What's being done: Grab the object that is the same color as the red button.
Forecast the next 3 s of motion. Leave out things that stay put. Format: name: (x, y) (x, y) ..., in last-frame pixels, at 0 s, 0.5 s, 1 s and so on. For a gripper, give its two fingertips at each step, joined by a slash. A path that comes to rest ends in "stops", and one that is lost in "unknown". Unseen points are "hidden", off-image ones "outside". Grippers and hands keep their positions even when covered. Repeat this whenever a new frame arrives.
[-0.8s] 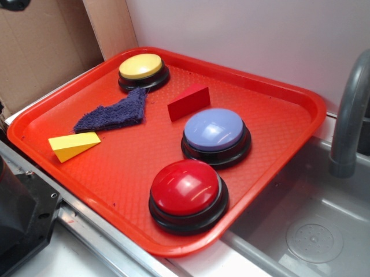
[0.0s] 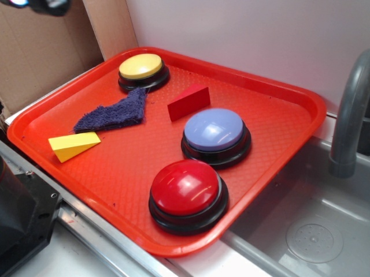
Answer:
red triangular block: (189, 102) (189, 102) (189, 102) (189, 102) (183, 94) (169, 75) (154, 55)
robot's right gripper: (26, 9)/(57, 14) (90, 28)/(131, 33) (133, 58)/(176, 61) (170, 85)/(210, 87) (181, 100)/(215, 102) (181, 100)/(206, 102) (157, 57)/(183, 60)

